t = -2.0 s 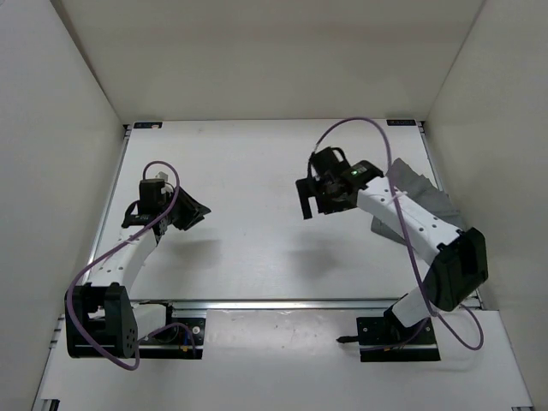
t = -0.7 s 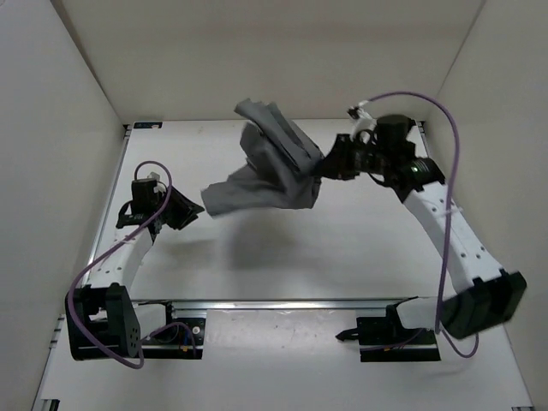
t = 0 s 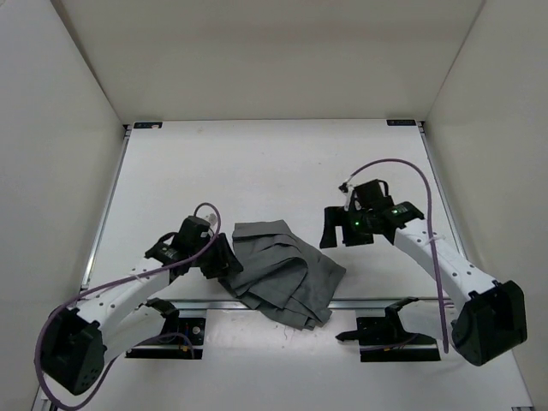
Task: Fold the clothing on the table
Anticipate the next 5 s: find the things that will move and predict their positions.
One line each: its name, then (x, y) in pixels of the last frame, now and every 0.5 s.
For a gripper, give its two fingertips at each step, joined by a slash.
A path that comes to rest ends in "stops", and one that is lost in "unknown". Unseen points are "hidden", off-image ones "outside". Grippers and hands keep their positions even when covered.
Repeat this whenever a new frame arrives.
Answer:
grey pleated skirt: (283, 274) (279, 255) (295, 187) (289, 217) (274, 183) (271, 212) (264, 221) stops
robot's left gripper: (231, 271)/(243, 265) (254, 269)/(254, 269) (236, 165)/(236, 164) (201, 201)/(201, 201) (192, 134)/(192, 134) (180, 118)/(180, 118) (199, 187)/(209, 179) (238, 211)/(253, 207) (234, 235)/(250, 232) (223, 246)/(240, 242) (239, 242)/(240, 242)
robot's right gripper: (321, 247)/(343, 245) (313, 276)/(313, 276) (323, 160)/(323, 160) (352, 237)/(352, 237) (349, 211)/(349, 211) (349, 201)/(349, 201) (329, 242)/(338, 243) (332, 259)/(343, 261) (334, 264)/(346, 267) (333, 267)/(345, 270) (320, 273)/(336, 278)

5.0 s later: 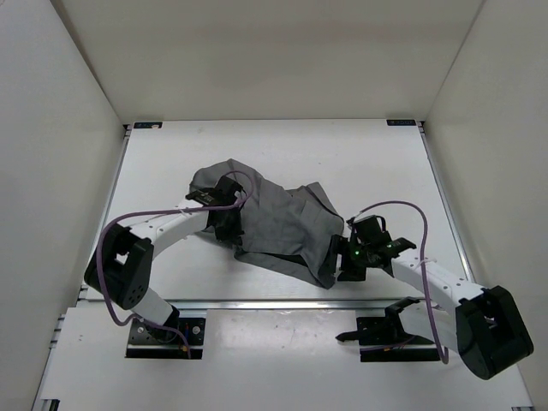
grey pleated skirt: (267, 220) (259, 201) (277, 165) (269, 180) (280, 172) (282, 211) (281, 206) (278, 204) (275, 234) (279, 219) (270, 203)
robot's left gripper: (239, 242)/(240, 242) (236, 202)/(236, 202) (225, 110)/(225, 110) (235, 104)/(235, 104) (235, 175)/(236, 173) (216, 263)/(230, 257) (226, 262)/(236, 257) (231, 226)/(231, 226) (222, 281)/(222, 281) (232, 224)/(232, 224) (218, 201)/(229, 190)
robot's right gripper: (320, 273)/(336, 278) (326, 239)/(326, 239) (365, 148)/(365, 148) (345, 121)/(345, 121) (345, 179)/(345, 179) (341, 254)/(359, 259) (338, 269)/(343, 270) (340, 230)/(340, 230) (349, 284)/(349, 284) (342, 233)/(342, 233) (341, 193)/(354, 198)

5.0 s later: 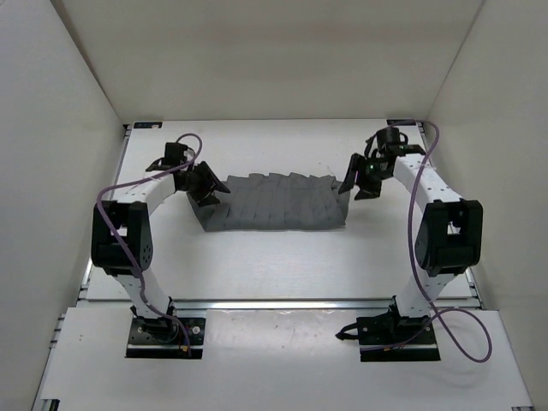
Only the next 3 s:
grey pleated skirt: (270, 203) (274, 202) (305, 205) (290, 204) (281, 208) (287, 201) (291, 195)
robot's left gripper: (218, 201)/(229, 190) (209, 229)/(220, 221) (250, 232)/(250, 232) (262, 228)/(262, 228) (246, 228)/(253, 223) (214, 204)/(218, 197) (213, 211)/(218, 205)
robot's right gripper: (341, 194)/(354, 198) (332, 219)/(339, 224) (371, 213)/(371, 214) (274, 210)/(274, 210) (264, 231)/(264, 231) (263, 211)/(278, 210) (302, 217)/(321, 217)

